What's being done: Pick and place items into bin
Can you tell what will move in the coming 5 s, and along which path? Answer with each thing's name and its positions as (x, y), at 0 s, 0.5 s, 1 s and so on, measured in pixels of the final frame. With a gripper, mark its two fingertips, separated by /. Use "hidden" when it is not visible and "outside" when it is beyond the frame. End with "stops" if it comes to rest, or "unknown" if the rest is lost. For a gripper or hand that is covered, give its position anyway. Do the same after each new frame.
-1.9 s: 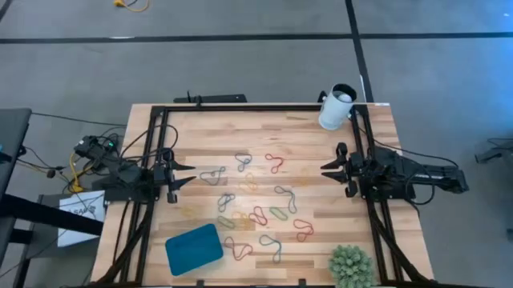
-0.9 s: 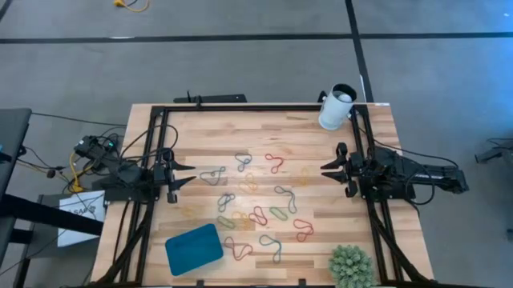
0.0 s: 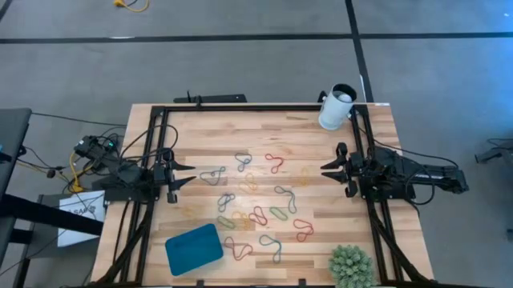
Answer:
blue rubber band: (212, 176) (212, 176) (212, 176) (212, 176) (212, 176) (212, 176) (212, 176) (212, 176) (212, 176) (208, 202) (199, 238)
robot's left gripper: (195, 169)/(196, 177) (195, 169)/(196, 177) (195, 169)/(196, 177) (194, 167)/(194, 175) (197, 166)/(198, 173) (199, 161)/(202, 167) (205, 168)/(208, 173) (212, 168)/(214, 174) (215, 176)/(215, 176) (210, 199)/(210, 199) (202, 230)/(202, 230)
robot's right gripper: (321, 173)/(320, 168) (321, 173)/(320, 168) (321, 173)/(320, 168) (321, 173)/(320, 168) (324, 167)/(323, 162) (325, 161)/(325, 156) (318, 158)/(318, 154) (299, 158)/(300, 153) (284, 161)/(286, 157) (274, 162)/(276, 159) (265, 165)/(267, 161)

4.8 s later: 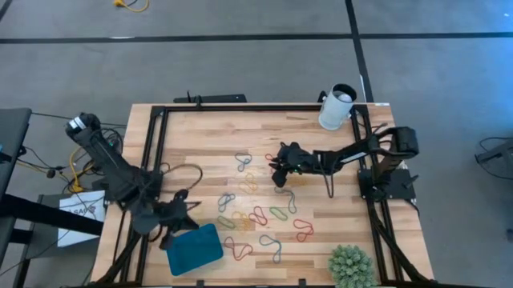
blue rubber band: (196, 232) (203, 248) stops
blue rubber band: (243, 162) (243, 162) (243, 162) (243, 162) (243, 162) (243, 162) (243, 162) (228, 178) (207, 219) (207, 238) (207, 247)
robot's left gripper: (199, 228)/(199, 228) (211, 247)/(210, 247) (213, 242)/(213, 249) (215, 227)/(215, 234) (210, 189)/(211, 197) (207, 182)/(209, 191) (192, 157)/(195, 165) (185, 153)/(189, 160) stops
robot's right gripper: (269, 165)/(271, 161) (258, 161)/(260, 157) (256, 154)/(258, 150) (257, 162)/(258, 158) (244, 168)/(245, 163) (243, 163)/(244, 159) (244, 165)/(245, 163) (230, 178)/(230, 178) (204, 219)/(204, 219) (208, 243)/(208, 243) (206, 248)/(206, 247)

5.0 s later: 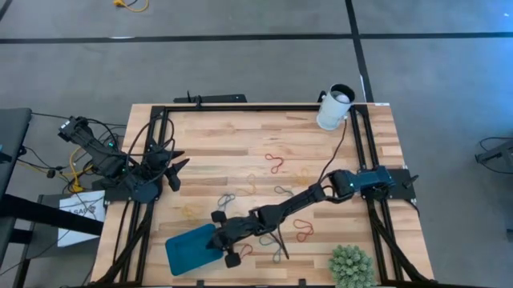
blue rubber band: (203, 250) (203, 250) (204, 250) (204, 250) (204, 250) (202, 252) (199, 259) (199, 259) (199, 259) hidden hidden
blue rubber band: (207, 247) (208, 245) (209, 244) (209, 244) (209, 244) (208, 248) (205, 258) (205, 258) (205, 258) hidden hidden
robot's left gripper: (185, 152)/(189, 159) (185, 152)/(189, 158) (185, 153)/(189, 159) (183, 163)/(187, 168) (205, 191)/(207, 195) (221, 197)/(224, 203) (227, 198)/(228, 201) (221, 196)/(221, 196) (198, 242)/(198, 242) (206, 257)/(206, 257) (206, 253)/(206, 253)
robot's right gripper: (206, 248)/(206, 247) (209, 240)/(208, 235) (210, 231)/(207, 224) (255, 188)/(254, 181) (276, 180)/(276, 174) (264, 157)/(265, 151) (263, 160)/(263, 155) (262, 172)/(262, 166) (262, 177)/(261, 171) stops

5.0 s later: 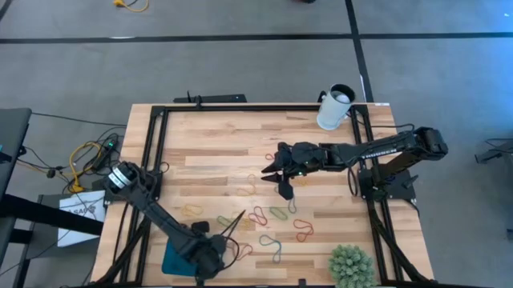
blue rubber band: (287, 198) (287, 198) (287, 198) hidden hidden hidden hidden (224, 235) (216, 245) (208, 254) (208, 254)
robot's left gripper: (206, 253)/(206, 253) (210, 255)/(210, 260) (202, 223)/(203, 229) (194, 174)/(196, 180) (189, 171)/(190, 176) (188, 167)/(190, 172) (190, 163)/(192, 168) (189, 155)/(192, 160) (193, 161)/(195, 165) (195, 164)/(198, 169) (195, 164)/(198, 169)
robot's right gripper: (262, 179)/(262, 173) (263, 178)/(263, 173) (276, 190)/(275, 184) (286, 193)/(288, 188) (288, 194)/(290, 189) (290, 195)/(291, 191) (257, 198)/(257, 198) (210, 239)/(210, 239) (200, 253)/(200, 253) (215, 253)/(214, 252) (214, 254)/(210, 248)

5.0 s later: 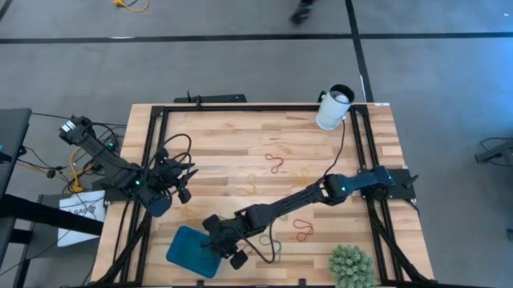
robot's left gripper: (195, 164)/(198, 169) (194, 186)/(196, 190) (198, 219)/(199, 223) (192, 229)/(194, 233) (194, 220)/(196, 223) (193, 217)/(196, 220) (197, 201)/(200, 204) (202, 192)/(204, 196) (210, 190)/(212, 194) (214, 191)/(216, 195) (216, 193)/(218, 198)
robot's right gripper: (214, 254)/(210, 248) (245, 218)/(242, 211) (268, 180)/(266, 174) (267, 150)/(266, 144) (267, 148)/(266, 142) (270, 129)/(269, 124) (283, 164)/(283, 159) (278, 204)/(278, 198) (286, 238)/(285, 232) (274, 242)/(275, 236) (274, 246)/(276, 241)

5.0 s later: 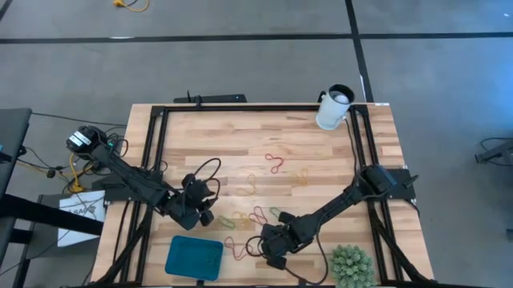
robot's left gripper: (216, 193)/(218, 198) (215, 196)/(217, 200) (216, 194)/(218, 198) (213, 185)/(216, 189) (204, 172)/(207, 176) (203, 172)/(205, 176) stops
robot's right gripper: (274, 246)/(276, 241) (276, 244)/(277, 241) (257, 258)/(257, 258) (213, 253)/(213, 253) (200, 253)/(200, 253) (206, 256)/(206, 256) (216, 257)/(216, 257) (214, 255)/(213, 252) (212, 260)/(211, 253) stops

